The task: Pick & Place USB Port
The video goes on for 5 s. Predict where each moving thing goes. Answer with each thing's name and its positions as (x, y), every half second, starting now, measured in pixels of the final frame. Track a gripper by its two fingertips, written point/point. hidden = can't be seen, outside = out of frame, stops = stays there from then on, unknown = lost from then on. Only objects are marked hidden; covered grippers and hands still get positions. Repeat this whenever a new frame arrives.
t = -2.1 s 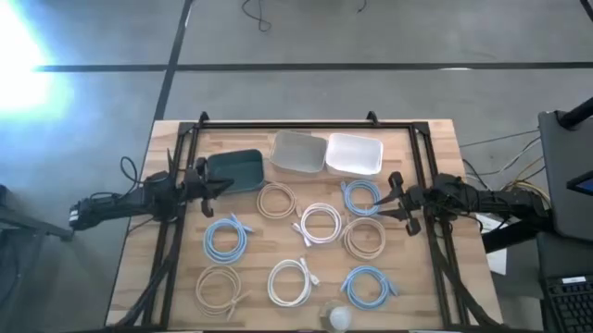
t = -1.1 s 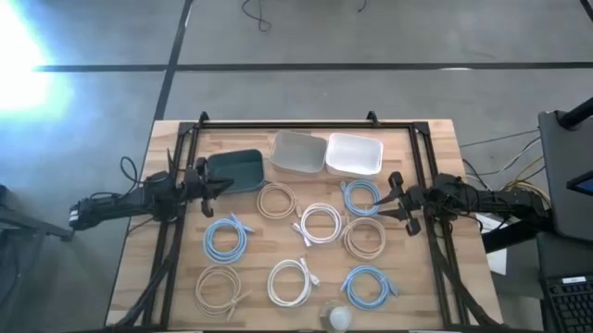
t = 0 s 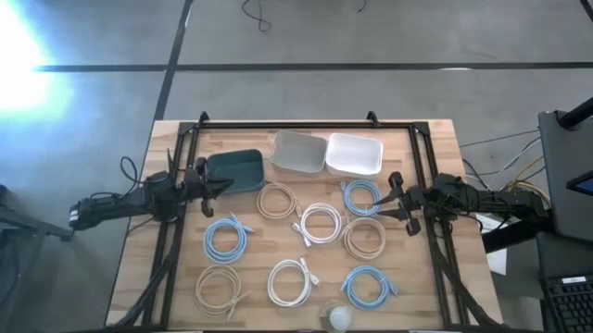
robot's left gripper: (233, 181)/(233, 182) (233, 181)/(233, 182) (233, 181)/(233, 182) (233, 181)/(233, 182) (233, 181)/(233, 182) (233, 181)/(233, 182) (233, 181)/(233, 182) (233, 181)/(233, 182) (231, 177)/(232, 179) (229, 168)/(231, 175) (233, 162)/(235, 170)
robot's right gripper: (377, 212)/(375, 205) (377, 212)/(375, 205) (377, 212)/(375, 205) (377, 212)/(375, 205) (377, 212)/(375, 205) (377, 212)/(375, 205) (377, 212)/(375, 205) (379, 210)/(377, 202) (376, 188)/(376, 181) (371, 184)/(372, 176) (354, 196)/(357, 188)

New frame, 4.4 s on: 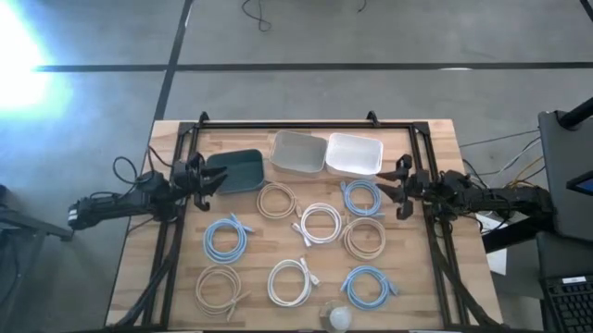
robot's left gripper: (229, 169)/(231, 176) (229, 161)/(231, 169) (241, 166)/(242, 174) stops
robot's right gripper: (375, 183)/(376, 175) (357, 194)/(360, 185) (344, 203)/(349, 197) (338, 204)/(342, 199) (345, 202)/(351, 197) (346, 202)/(350, 198) (343, 202)/(348, 197) (343, 203)/(348, 199) (340, 205)/(344, 201) (342, 210)/(343, 209) (342, 210)/(343, 209)

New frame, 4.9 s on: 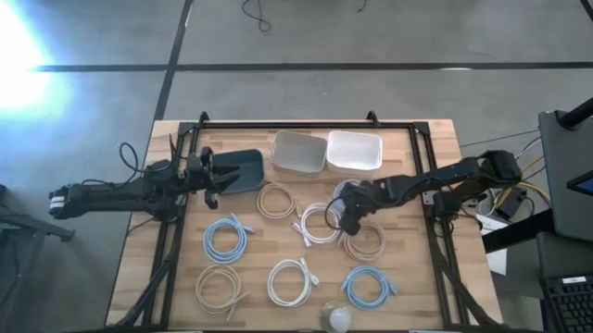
blue coiled cable: (350, 200) (353, 167) (356, 143) (355, 146) (353, 150) (352, 153) stops
beige coiled cable: (363, 239) (363, 239) (363, 239) (363, 239) (363, 239) (363, 239) (363, 239) (363, 239) (363, 239) (358, 238) (334, 215)
robot's left gripper: (243, 168)/(244, 176) (245, 170)/(246, 177) (245, 170)/(247, 177) (245, 170)/(247, 177) (245, 170)/(247, 177) (245, 170)/(247, 177) (246, 171)/(247, 179) (252, 177)/(253, 184) (261, 185)/(261, 193) (276, 185)/(276, 193) (284, 185)/(284, 193)
robot's right gripper: (343, 213)/(343, 212) (344, 175)/(345, 174) (343, 155)/(344, 154) (340, 156)/(342, 154) (339, 156)/(343, 150) (337, 154)/(343, 147) (328, 184)/(331, 176) (354, 219)/(356, 209) (364, 231)/(365, 220) (362, 225)/(363, 222) (344, 200)/(344, 199)

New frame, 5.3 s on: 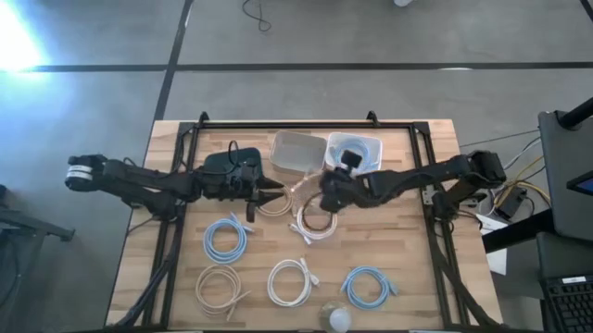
beige coiled cable: (314, 193) (293, 155) (293, 154) (297, 154) stops
beige coiled cable: (274, 199) (274, 199) (274, 199) (274, 199) (274, 199) (274, 199) (274, 199) (274, 199) (274, 200) (280, 176) (290, 150)
dark green bin: (233, 170) (233, 170) (233, 170) (233, 170) (233, 170) (233, 170) (233, 170) (233, 170) (222, 171) stops
robot's left gripper: (283, 184)/(283, 192) (282, 185)/(282, 194) (282, 187)/(282, 195) (281, 190)/(281, 198) (280, 195)/(280, 203) (278, 198)/(279, 206) (280, 210)/(281, 217) (278, 211)/(279, 219) (279, 216)/(279, 217) (285, 195)/(285, 197) (301, 162)/(302, 164)
robot's right gripper: (326, 171)/(327, 170) (306, 138)/(306, 138) (305, 139)/(307, 137) (308, 133)/(313, 127) (301, 146)/(306, 139) (303, 145)/(308, 135) (320, 158)/(324, 148) (333, 175)/(335, 168) (337, 176)/(339, 169) stops

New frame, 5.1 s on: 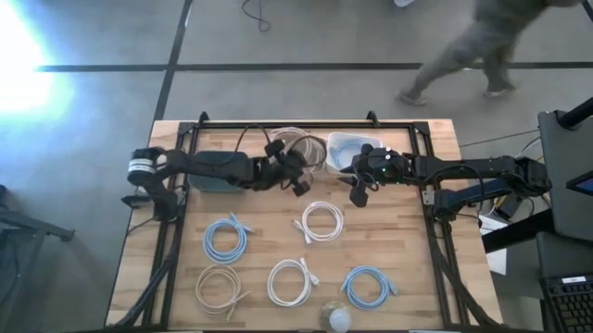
beige coiled cable: (219, 290) (219, 290) (219, 290) (219, 290) (219, 290) (219, 290) (216, 293) (222, 286) (243, 277) (263, 249) (277, 207)
white coiled cable: (291, 282) (291, 282) (291, 282) (291, 282) (291, 282) (291, 282) (291, 282) (291, 282) (300, 278) (306, 275) (306, 275)
robot's left gripper: (303, 159)/(304, 161) (307, 163)/(308, 165) (306, 158)/(310, 164) (297, 160)/(301, 170) (274, 221)/(274, 232) (251, 267)/(249, 279) (233, 285)/(229, 296) (240, 277)/(237, 284) (256, 263)/(256, 263) (262, 235)/(262, 235) (281, 172)/(282, 172)

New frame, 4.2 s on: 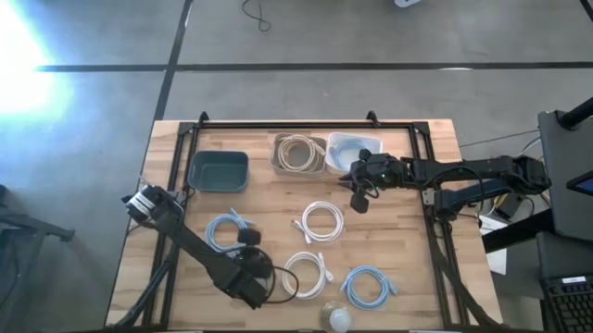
beige coiled cable: (254, 274) (268, 232) (283, 190) (297, 148) stops
robot's left gripper: (258, 253)/(258, 254) (273, 212)/(273, 212) (288, 151)/(288, 151) (293, 136)/(293, 136) (294, 134)/(294, 136) (293, 134)/(296, 141) (283, 171)/(284, 181) (260, 199)/(260, 210) (238, 215)/(240, 225) (234, 214)/(234, 224) (243, 215)/(241, 225)

